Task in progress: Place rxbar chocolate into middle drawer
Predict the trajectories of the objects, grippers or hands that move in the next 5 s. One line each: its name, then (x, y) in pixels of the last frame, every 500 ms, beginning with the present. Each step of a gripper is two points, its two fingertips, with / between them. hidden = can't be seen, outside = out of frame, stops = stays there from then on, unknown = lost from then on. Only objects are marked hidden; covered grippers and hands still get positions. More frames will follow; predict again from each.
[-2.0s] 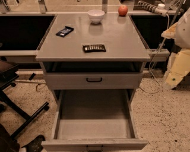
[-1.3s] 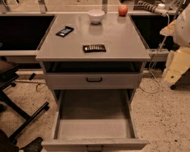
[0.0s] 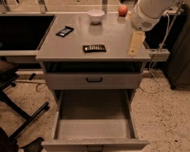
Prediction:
robot gripper with yellow fingers: (130, 56)/(126, 18) (125, 54)/(123, 19) (115, 50)/(116, 19) (113, 51)/(114, 20) (107, 53)/(110, 24) (104, 52)/(109, 25) (104, 53)/(109, 26) (105, 57)/(108, 31) (104, 59)/(107, 33) (101, 51)/(106, 24) (101, 51)/(106, 24)

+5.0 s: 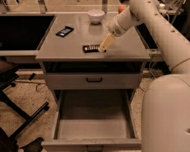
robot gripper with yellow fingers: (101, 51)/(106, 24) (101, 50)/(106, 25) (101, 51)/(106, 27) (100, 53)/(106, 29) (100, 54)/(104, 33) (100, 55)/(102, 38) (99, 54)/(100, 42) stops

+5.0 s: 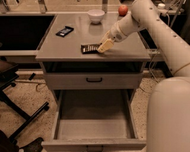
black chocolate rxbar: (93, 49) (93, 46) (93, 52) (92, 64) (92, 75) (90, 94) (87, 113) (88, 115) (86, 118) (84, 121) (84, 118)
robot gripper with yellow fingers: (100, 52)/(100, 43) (100, 49)/(101, 38) (100, 56)/(101, 44) (99, 67)/(99, 56) (99, 78)/(98, 68) (96, 98)/(96, 88) (92, 116)/(94, 107) (92, 112)/(92, 108) (89, 115)/(90, 112) (87, 119)/(88, 115) (85, 117)/(86, 113)

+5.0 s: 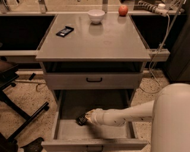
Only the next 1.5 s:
robot gripper with yellow fingers: (85, 117)/(86, 113) (85, 117)/(86, 113) (85, 117)/(86, 113) (82, 126)/(93, 107)

